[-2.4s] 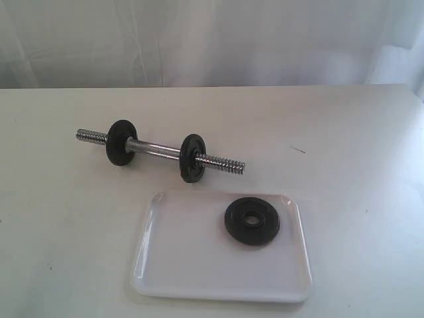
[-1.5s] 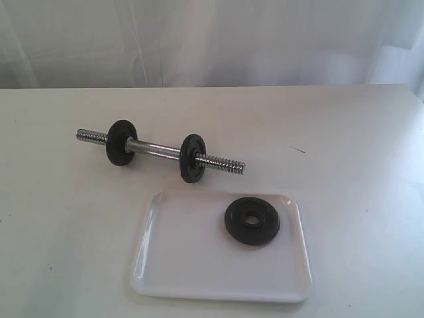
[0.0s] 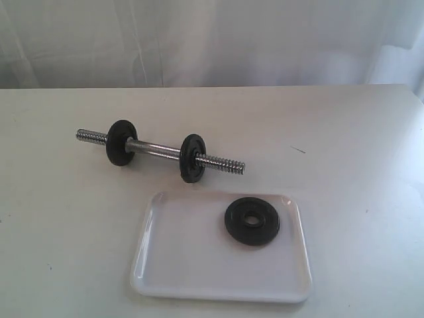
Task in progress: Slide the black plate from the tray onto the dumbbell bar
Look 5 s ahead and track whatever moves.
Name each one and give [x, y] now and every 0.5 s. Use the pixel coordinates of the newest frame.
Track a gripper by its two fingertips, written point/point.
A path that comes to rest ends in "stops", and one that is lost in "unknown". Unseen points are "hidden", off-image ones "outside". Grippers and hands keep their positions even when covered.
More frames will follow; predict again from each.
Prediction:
chrome dumbbell bar with plates: [158, 151] [158, 151] [158, 151] [158, 151] [158, 151] [158, 151] [158, 151] [155, 155] [151, 158] [139, 156] [121, 156]
robot's left gripper: outside outside [50, 16]/[53, 16] [107, 95]/[109, 96] [163, 137]/[163, 138] [163, 135]/[149, 171] [168, 145]/[157, 181] [166, 157]/[162, 170] [164, 160]/[161, 173] [149, 157]/[147, 169] [132, 151]/[131, 163]

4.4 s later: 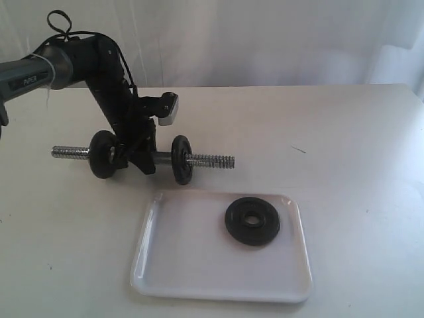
chrome dumbbell bar with plates: [142, 157] [126, 152] [101, 169] [76, 185] [67, 208] [67, 212] [73, 206] [79, 206] stops
robot's left gripper: [155, 158]/[153, 170] [138, 153]/[136, 164] [112, 163]/[110, 174] [85, 189]/[80, 202] [76, 215]/[70, 229] [71, 227]/[65, 241] [88, 203]/[85, 218] [90, 213]/[88, 227] stops

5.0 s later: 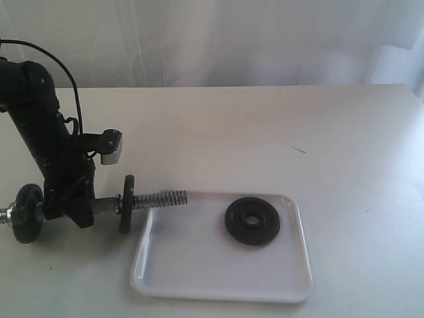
chrome dumbbell bar with plates: [79, 208] [79, 208] [79, 208] [81, 207] [83, 206] [85, 205] [90, 203] [93, 203] [92, 203] stops
black weight plate: [252, 221] [252, 221] [252, 221] [252, 221] [252, 221] [253, 221] [255, 223] [255, 229] [255, 229] [255, 229] [246, 214]
robot's left gripper: [92, 212]/[89, 226] [92, 212]/[90, 226] [93, 212]/[91, 226] [95, 212]/[92, 225] [95, 211]/[93, 225] [97, 209]/[96, 222] [103, 206]/[103, 220] [110, 203]/[111, 220] [124, 202]/[123, 221] [126, 209]/[123, 223] [130, 202]/[127, 217]
robot's right gripper: outside [286, 197]/[286, 196] [237, 231]/[287, 210] [227, 219]/[274, 194] [229, 236]/[275, 210] [229, 237]/[273, 210] [230, 237]/[271, 212] [228, 241]/[270, 217] [228, 241]/[270, 216] [229, 241]/[270, 216] [225, 234]/[266, 208]

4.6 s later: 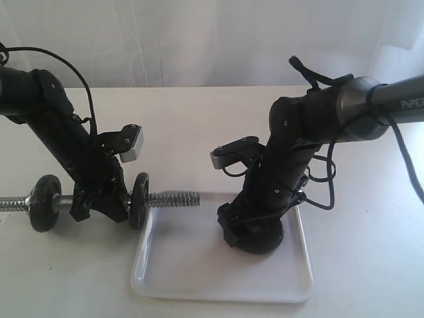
chrome dumbbell bar with plates: [93, 202] [92, 199] [91, 196] [89, 192] [93, 188] [97, 188] [99, 187] [101, 186] stops
black weight plate: [255, 229] [244, 210] [233, 190] [226, 164] [213, 153] [203, 150] [200, 154] [195, 158] [185, 160] [171, 166] [164, 170]
robot's left gripper: [127, 208]/[124, 222] [131, 199]/[129, 214] [123, 194]/[121, 209] [122, 193]/[119, 208] [127, 185]/[124, 200] [130, 186]/[127, 201] [131, 186]/[128, 201] [136, 182]/[133, 197] [139, 179]/[136, 195] stops
robot's right gripper: [229, 241]/[270, 216] [221, 230]/[262, 204] [209, 210]/[250, 185] [202, 163]/[240, 155] [191, 147]/[219, 150] [185, 145]/[211, 147] [183, 158]/[204, 160] [179, 152]/[201, 155] [168, 154]/[193, 156] [151, 164]/[181, 164] [145, 169]/[177, 167]

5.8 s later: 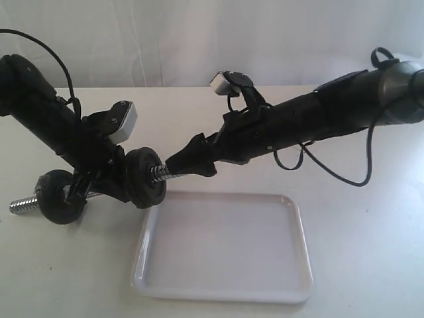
chrome dumbbell bar with plates: [101, 186] [89, 187] [80, 191] [77, 196] [79, 196] [83, 191] stops
black weight plate: [150, 177] [139, 180] [132, 188] [131, 195] [134, 194] [137, 188] stops
robot's left gripper: [135, 183]/[132, 199] [121, 185]/[118, 201] [112, 189]/[109, 204] [112, 196]/[110, 212] [114, 197]/[111, 214] [120, 184]/[118, 211] [118, 181]/[117, 208] [113, 173]/[113, 189] [106, 146]/[107, 147] [108, 132]/[110, 133] [35, 166]/[38, 166]
robot's right gripper: [167, 168]/[200, 154] [247, 166]/[248, 166] [329, 165]/[329, 165] [326, 156]/[326, 156] [324, 156]/[324, 156] [324, 155]/[324, 155] [322, 155]/[322, 155] [322, 155]/[322, 155] [321, 155]/[321, 155] [325, 170]/[325, 170] [372, 188]/[372, 188]

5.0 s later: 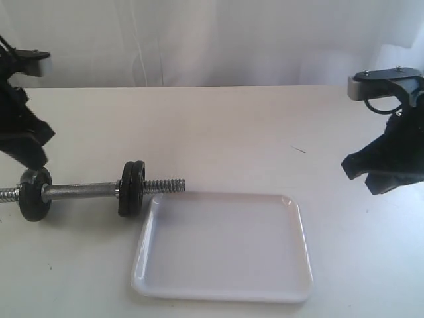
robot's left gripper: [35, 166]/[38, 166] outside outside outside outside outside outside outside outside stops
robot's right gripper: [372, 188]/[372, 188] [412, 182]/[412, 182] outside outside outside outside outside outside outside outside outside

